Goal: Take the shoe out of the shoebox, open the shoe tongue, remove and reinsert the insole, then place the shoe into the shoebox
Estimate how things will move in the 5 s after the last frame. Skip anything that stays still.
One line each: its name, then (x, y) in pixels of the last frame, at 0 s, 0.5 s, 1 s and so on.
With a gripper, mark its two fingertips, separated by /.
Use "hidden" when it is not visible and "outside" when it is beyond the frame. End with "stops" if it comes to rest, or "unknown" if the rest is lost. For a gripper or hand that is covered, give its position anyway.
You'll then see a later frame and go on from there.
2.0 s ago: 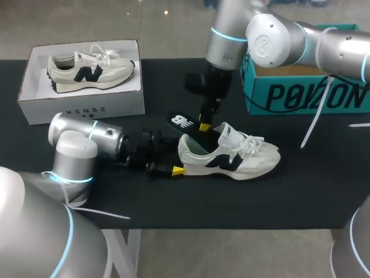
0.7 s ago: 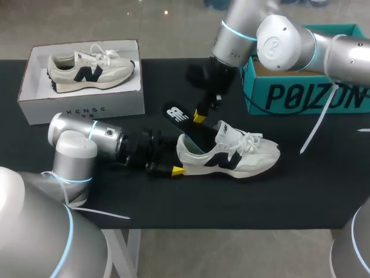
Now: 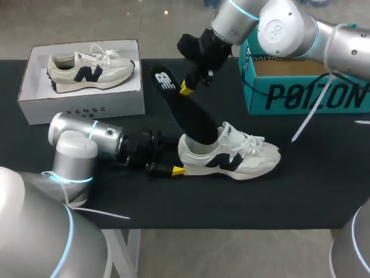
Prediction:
black and blue insole: (186, 107) (193, 91) (200, 75) (218, 65) (241, 53) (255, 46) stops
left gripper: (186, 170)/(188, 145) (186, 170)/(188, 145) (186, 170)/(188, 145) (186, 170)/(188, 145) (186, 170)/(188, 145) (186, 170)/(188, 145) (186, 170)/(188, 145) (180, 172)/(184, 145) (168, 166)/(175, 138) (163, 154)/(174, 127) (167, 146)/(178, 120)
right gripper: (183, 94)/(181, 90) (192, 79)/(190, 76) (201, 64)/(199, 61) (221, 53)/(221, 50) (247, 39)/(247, 37) (264, 28)/(264, 26) stops

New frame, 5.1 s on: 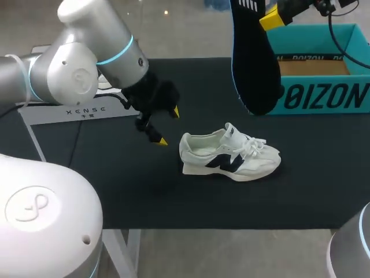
white sneaker with black logo: (229, 156) (229, 156) (229, 156) (229, 156) (229, 156) (229, 156) (229, 154) (231, 143) (222, 140) (220, 154) (222, 165)
black and blue insole: (254, 45) (259, 45) (262, 44) stops
left gripper: (168, 145)/(179, 118) (167, 146)/(178, 119) (169, 145)/(180, 117) (186, 139)/(198, 111) (203, 146)/(213, 120) (212, 151)/(221, 129) (218, 139)/(222, 129) (221, 125)/(225, 120) (222, 120)/(226, 116) (224, 135)/(229, 134) (229, 149)/(233, 150)
right gripper: (262, 26)/(263, 24) (266, 23)/(267, 21) (270, 21)/(270, 19) stops

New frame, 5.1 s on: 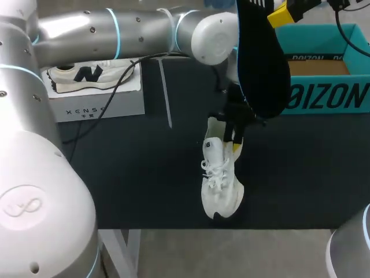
black and blue insole: (262, 45) (262, 45) (262, 45) (262, 45) (262, 45) (262, 45) (262, 45) (262, 45) (262, 45) (262, 45) (301, 50)
left gripper: (230, 151)/(234, 152) (230, 151)/(234, 153) (227, 139)/(253, 138) (216, 114)/(246, 103) (213, 114)/(237, 93) (213, 115)/(229, 86) (216, 122)/(228, 93) (213, 122)/(216, 92) (212, 116)/(212, 85) stops
right gripper: (270, 22)/(271, 20) (270, 22)/(271, 20) (270, 22)/(271, 20) (270, 22)/(271, 20) (270, 22)/(271, 20) (270, 22)/(271, 20) (270, 22)/(271, 20) (270, 22)/(271, 20) (270, 22)/(271, 20) (270, 22)/(271, 20) (310, 27)/(310, 27)

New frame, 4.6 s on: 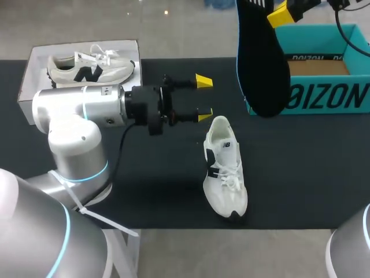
black and blue insole: (262, 45) (311, 51) (304, 85) (272, 91) (248, 89) (240, 86) (243, 83) (231, 93) (221, 101) (215, 107) (211, 109)
right gripper: (270, 22)/(271, 20) (320, 28)/(320, 29) (313, 67)/(313, 69) (281, 75)/(281, 77) (255, 73)/(255, 75) (247, 70)/(248, 71) (249, 66)/(250, 68) (236, 76)/(237, 78) (224, 86)/(224, 88) (221, 90)/(222, 92) (216, 91)/(217, 93)

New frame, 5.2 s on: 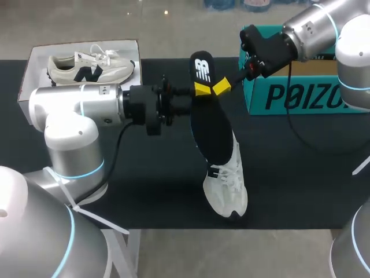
black and blue insole: (209, 110) (210, 111) (210, 113) (203, 117) (199, 122) (208, 121) (214, 119) (218, 118) (220, 113) (223, 100) (221, 93)
left gripper: (210, 109)/(210, 92) (210, 101)/(210, 97) (209, 99)/(210, 96) (204, 102)/(204, 99) (201, 106)/(201, 103) (209, 106)/(209, 103) (214, 104)/(215, 101) (219, 104)/(219, 101) (221, 102)/(221, 99) (225, 98)/(225, 94) (223, 103)/(223, 100)
right gripper: (214, 92)/(215, 93) (215, 93)/(216, 94) (222, 90)/(224, 95) (247, 80)/(246, 80) (267, 75)/(266, 60) (263, 89)/(269, 64) (270, 93)/(278, 63) (273, 96)/(282, 64) stops

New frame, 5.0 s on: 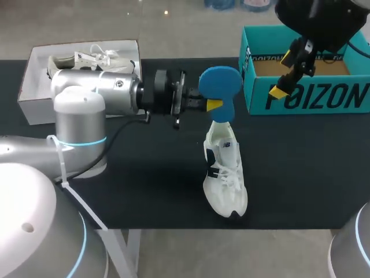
black and blue insole: (221, 93) (219, 84) (218, 79) (218, 79) (219, 81) (220, 83) (221, 85) (221, 85) (221, 85) (220, 86) (216, 95)
left gripper: (223, 103)/(223, 100) (222, 100)/(222, 97) (221, 94)/(221, 93) (220, 90)/(220, 92) (221, 90)/(221, 93) (223, 90)/(222, 93) (224, 90)/(223, 93) (224, 90)/(223, 93) (224, 90)/(223, 93) (223, 93)/(222, 96) (218, 106)/(218, 108)
right gripper: (273, 96)/(282, 64) (273, 96)/(282, 64) (273, 96)/(282, 64) (273, 96)/(282, 64) (273, 96)/(282, 64) (273, 96)/(282, 64) (266, 97)/(276, 64) (254, 100)/(267, 66) (261, 101)/(275, 66) stops

